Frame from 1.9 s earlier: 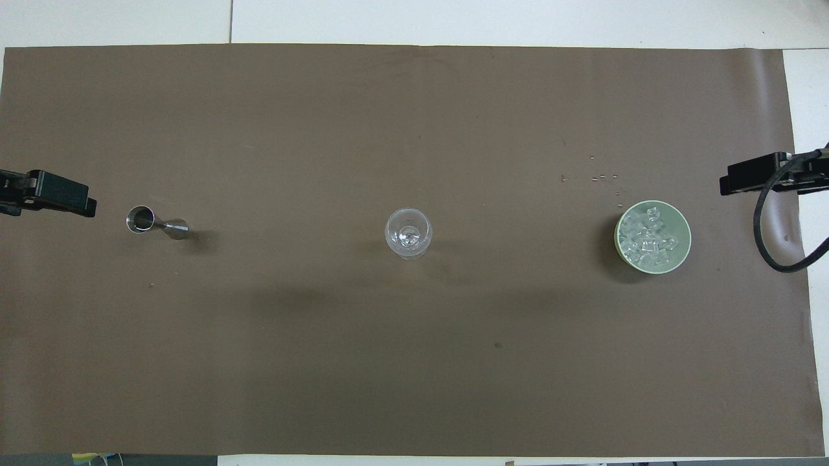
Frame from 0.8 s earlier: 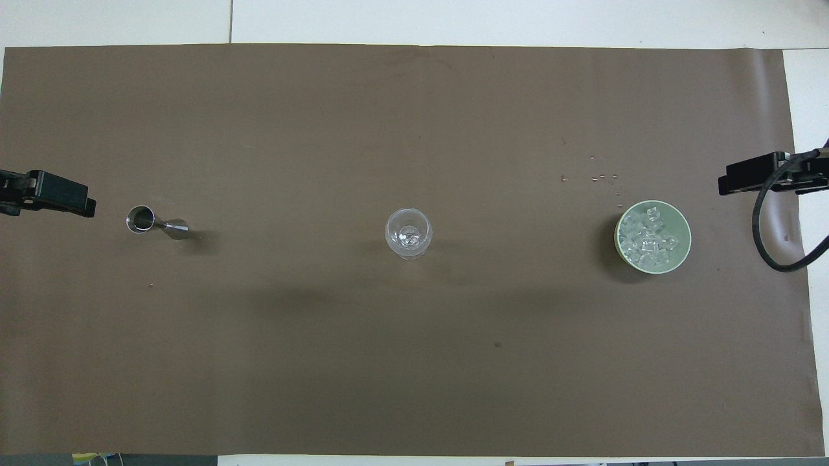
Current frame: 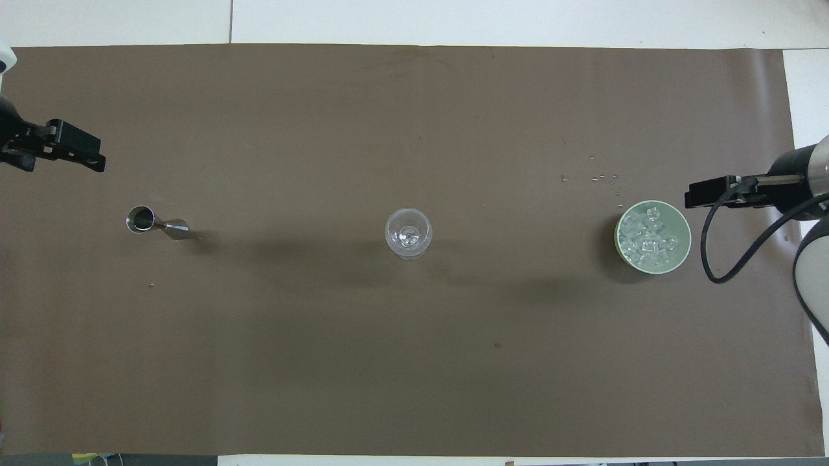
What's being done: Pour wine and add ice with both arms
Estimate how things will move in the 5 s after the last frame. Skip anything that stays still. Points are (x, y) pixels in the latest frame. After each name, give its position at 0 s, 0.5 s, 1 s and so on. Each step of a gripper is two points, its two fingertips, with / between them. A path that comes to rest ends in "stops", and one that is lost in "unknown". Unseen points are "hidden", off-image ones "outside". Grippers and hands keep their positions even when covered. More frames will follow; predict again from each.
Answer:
robot's left gripper: (98, 163)/(31, 163) (106, 145)/(47, 157) (101, 191)/(55, 225) (102, 174)/(77, 226) (63, 165)/(53, 216) (94, 211)/(89, 260) (119, 218)/(128, 264) (133, 215)/(151, 257) (154, 211)/(172, 252) stops
robot's right gripper: (753, 199)/(689, 200) (711, 211)/(657, 214) (689, 224)/(643, 227) (684, 236)/(647, 240) (673, 236)/(642, 239) (669, 238)/(643, 241) (666, 242)/(642, 244) (665, 239)/(643, 242) (655, 238)/(634, 241) stops

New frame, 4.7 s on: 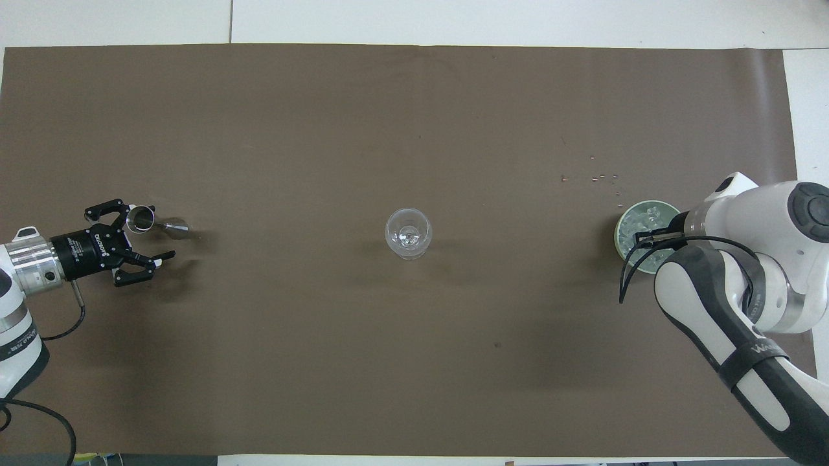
steel jigger: (155, 223) (155, 223) (155, 224) (153, 220) (146, 209) (167, 202) (230, 208) (307, 215) (357, 215) (371, 225) (378, 237)
clear ice cube: (644, 242) (644, 242) (644, 242) (647, 238) (657, 229) (692, 218) (712, 202) (715, 201) (702, 201) (666, 199) (638, 197)
robot's left gripper: (152, 209)/(171, 250) (156, 207)/(175, 247) (166, 215)/(174, 232) (165, 215)/(170, 225) (155, 202)/(161, 213) (174, 194)/(179, 206) (240, 209)/(243, 222) (309, 215)/(313, 229) (344, 212)/(346, 225) (356, 220)/(357, 233) (359, 227)/(359, 240)
robot's right gripper: (657, 240)/(637, 241) (659, 243)/(640, 245) (658, 243)/(643, 244) (656, 241)/(643, 242) (669, 229)/(655, 230) (710, 218)/(693, 221) (732, 197)/(714, 200) (739, 200)/(721, 203) (725, 198)/(707, 201) (685, 196)/(668, 198) (657, 197)/(641, 198)

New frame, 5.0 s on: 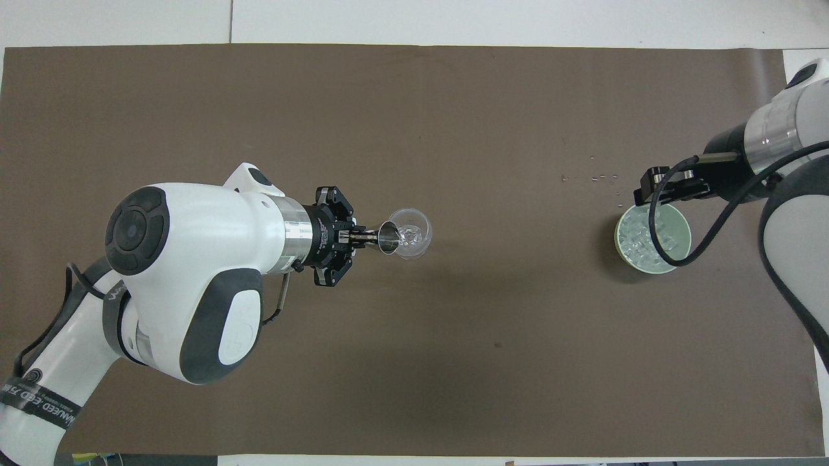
steel jigger: (378, 237) (378, 231) (381, 229) (385, 230) (387, 228) (388, 225) (389, 224) (386, 215) (314, 171) (196, 150) (162, 160)
clear ice cube: (637, 197) (624, 193) (611, 188) (586, 189) (572, 190) (564, 188) (555, 187) (543, 189) (486, 194) (410, 206) (394, 219)
robot's left gripper: (359, 227)/(359, 241) (354, 215)/(354, 228) (360, 214)/(358, 228) (364, 209)/(361, 222) (369, 208)/(365, 220) (365, 202)/(359, 214) (369, 202)/(364, 215) (363, 198)/(361, 212) (304, 162)/(305, 177) (192, 149)/(196, 163) (168, 155)/(172, 167)
robot's right gripper: (656, 197)/(640, 198) (637, 196)/(621, 195) (630, 187)/(614, 185) (597, 191)/(582, 188) (588, 194)/(573, 190) (586, 192)/(571, 188) (571, 192)/(556, 188) (557, 195)/(542, 190) (505, 196)/(490, 189) (428, 209)/(413, 205) (421, 218)/(405, 215)

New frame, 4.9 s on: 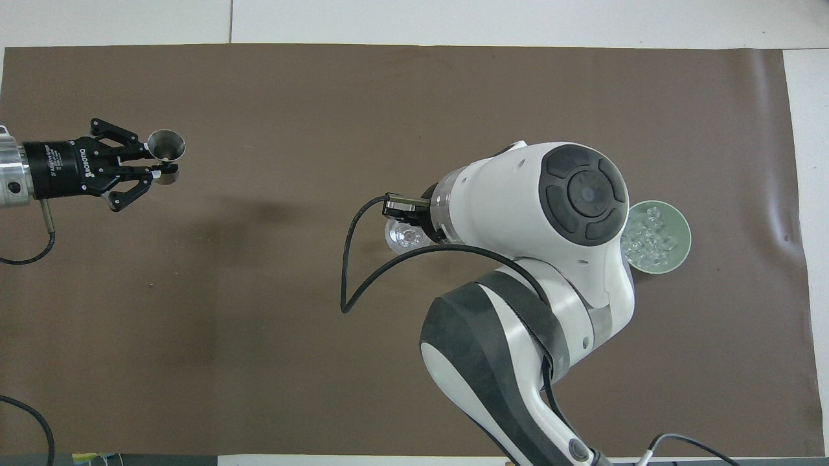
steel jigger: (166, 153) (149, 180) (144, 196) (146, 200) (147, 206) stops
clear ice cube: (394, 216) (396, 226) (399, 228) (399, 228) (405, 232) stops
robot's left gripper: (170, 153)/(173, 165) (157, 176)/(161, 188) (154, 190)/(158, 201) (156, 194)/(160, 204) (156, 202)/(160, 212) (146, 193)/(158, 223) (128, 198)/(136, 245) (97, 191)/(82, 237) (73, 152)/(44, 199) (70, 144)/(22, 176) (95, 166)/(33, 179)
robot's right gripper: (419, 219)/(403, 215) (413, 226)/(397, 224) (413, 227)/(398, 224) (413, 225)/(398, 223) (417, 225)/(394, 221) (429, 218)/(404, 214) (544, 194)/(504, 190) (719, 178)/(649, 178) outside/(772, 214) outside/(772, 225) outside/(773, 210)

